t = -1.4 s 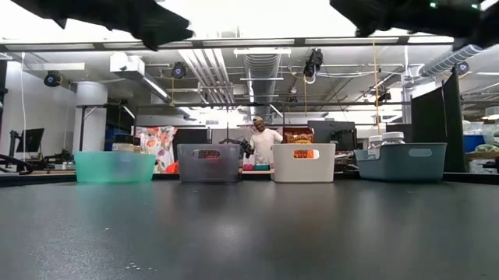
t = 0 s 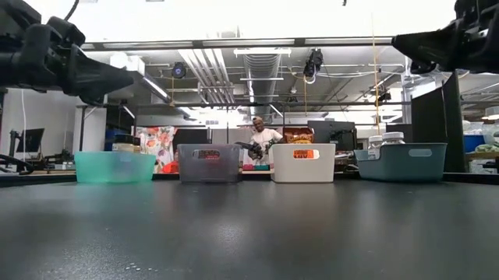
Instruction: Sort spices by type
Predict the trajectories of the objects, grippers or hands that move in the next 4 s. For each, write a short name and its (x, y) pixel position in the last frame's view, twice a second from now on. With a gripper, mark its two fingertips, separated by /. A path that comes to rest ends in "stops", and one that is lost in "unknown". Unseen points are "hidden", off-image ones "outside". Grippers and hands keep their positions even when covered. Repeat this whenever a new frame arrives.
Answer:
left gripper: (134, 81)/(129, 73) (135, 86)/(129, 79) (135, 91)/(129, 84) stops

